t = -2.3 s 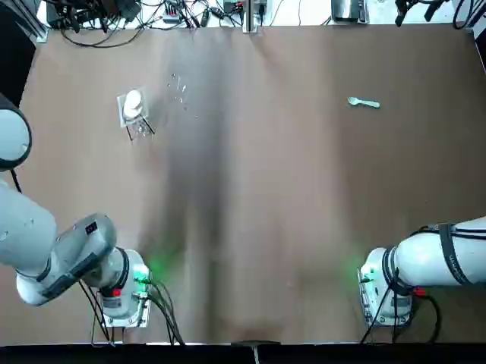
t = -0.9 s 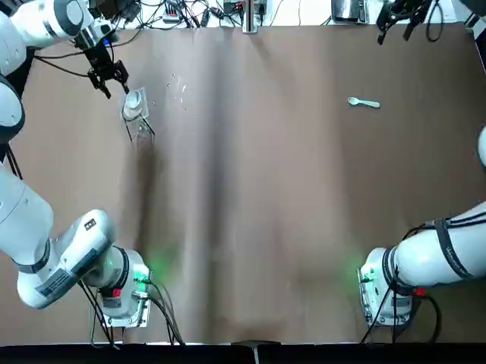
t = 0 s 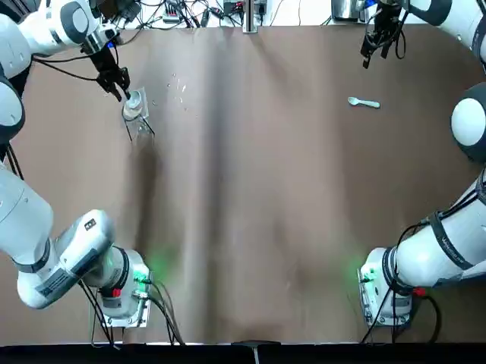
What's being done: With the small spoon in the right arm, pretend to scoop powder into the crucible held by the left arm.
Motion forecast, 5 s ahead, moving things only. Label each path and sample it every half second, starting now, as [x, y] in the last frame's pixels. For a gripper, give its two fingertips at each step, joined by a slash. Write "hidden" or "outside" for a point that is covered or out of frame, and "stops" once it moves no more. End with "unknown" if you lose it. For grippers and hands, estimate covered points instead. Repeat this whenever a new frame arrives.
small white crucible: [134, 99] [134, 99] [134, 99] [137, 98] [135, 94] [139, 74] [173, 65] [190, 64] [200, 63] stops
left gripper: [120, 101]/[129, 98] [125, 102]/[133, 98] [128, 101]/[134, 99] [130, 100]/[133, 98] [129, 96]/[132, 94] [132, 78]/[136, 75] [166, 70]/[169, 66] [183, 69]/[186, 66] [194, 69]/[197, 65] stops
right gripper: [365, 67]/[384, 58] [373, 76]/[376, 69] [384, 79]/[385, 71] [380, 92]/[379, 82] [382, 99]/[383, 91] [384, 100]/[388, 94] [377, 110]/[382, 102] [376, 111]/[380, 103] stops

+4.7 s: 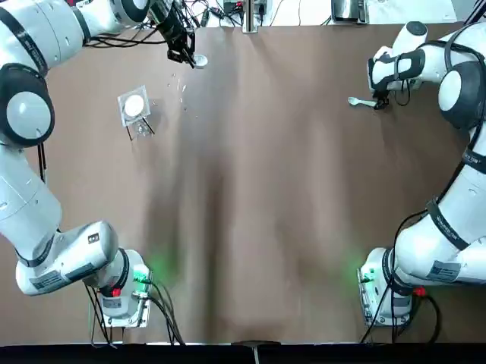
small mint green spoon: [364, 102] [364, 102] [364, 102] [363, 101] [360, 101] [353, 101] [329, 107] [298, 118] [272, 127] [264, 133] [251, 134]
right gripper: [375, 108]/[377, 103] [374, 108]/[376, 103] [374, 108]/[375, 102] [372, 106]/[374, 100] [370, 106]/[372, 100] [365, 108]/[366, 102] [339, 115]/[341, 109] [306, 129]/[310, 124] [276, 139]/[282, 136] [267, 144]/[272, 143] [254, 146]/[260, 144]

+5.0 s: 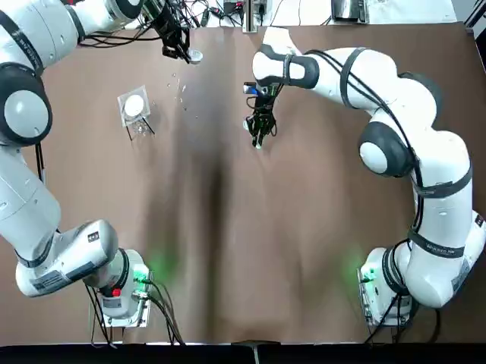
small white crucible: [194, 57] [194, 57] [194, 57] [196, 58] [210, 63] [226, 69] [232, 78] stops
small mint green spoon: [251, 134] [248, 135] [256, 129] [259, 108] [260, 97] [262, 89] [255, 93] [247, 84] [238, 86] [236, 87] [233, 87]
left gripper: [188, 63]/[191, 59] [188, 63]/[191, 59] [188, 63]/[191, 59] [190, 64]/[193, 60] [203, 69]/[207, 66] [219, 75]/[223, 72] [225, 83]/[229, 81] stops
right gripper: [254, 146]/[260, 144] [249, 146]/[255, 145] [258, 140]/[264, 138] [262, 121]/[268, 119] [264, 112]/[270, 109] [266, 105]/[272, 102] [259, 108]/[266, 106] [250, 101]/[257, 99] [241, 100]/[248, 100] [235, 101]/[242, 102] [230, 101]/[237, 103]

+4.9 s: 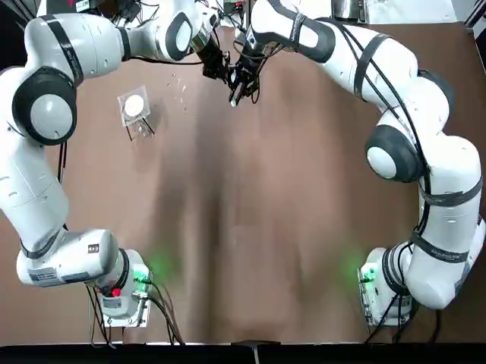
small white crucible: [232, 78] [231, 77] [229, 75] [228, 74] [224, 72] [212, 66] [198, 62] [168, 70] [142, 79] [137, 89] [133, 97]
small mint green spoon: [233, 88] [232, 84] [230, 80] [229, 75] [228, 70] [239, 66] [253, 64] [291, 69] [326, 73] [352, 75] [370, 80]
left gripper: [226, 83]/[229, 81] [224, 82]/[227, 80] [223, 81]/[226, 78] [222, 80]/[225, 77] [218, 77]/[221, 74] [206, 72]/[209, 68] [192, 68]/[195, 64] [162, 75]/[165, 72] [135, 83]/[139, 80] [130, 93]/[134, 90] [126, 101]/[131, 97]
right gripper: [230, 102]/[237, 104] [229, 95]/[235, 98] [228, 89]/[234, 92] [227, 82]/[231, 86] [224, 76]/[228, 81] [235, 72]/[240, 76] [251, 69]/[255, 73] [292, 76]/[297, 77] [331, 82]/[336, 80] [360, 84]/[364, 80] [382, 88]/[383, 82]

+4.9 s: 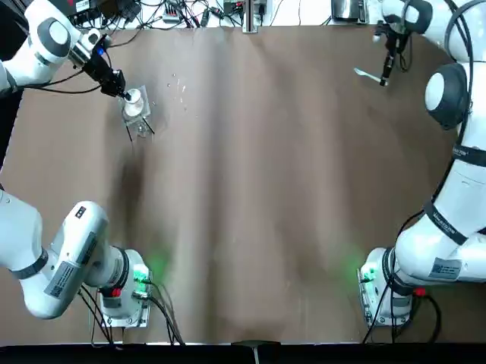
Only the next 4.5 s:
small mint green spoon: [371, 77] [369, 88] [368, 99] stops
left gripper: [127, 100]/[131, 97] [126, 102]/[132, 97] [125, 105]/[133, 96] [108, 83]/[125, 77] [121, 58]/[144, 59] outside outside outside outside outside
right gripper: [382, 85]/[384, 80] [380, 96]/[382, 90] [379, 107]/[380, 101] [378, 110]/[380, 103] [379, 103]/[379, 96] [379, 87]/[380, 80] [382, 67]/[390, 59] [384, 49]/[401, 42] [388, 35]/[412, 30] [391, 36]/[417, 31]

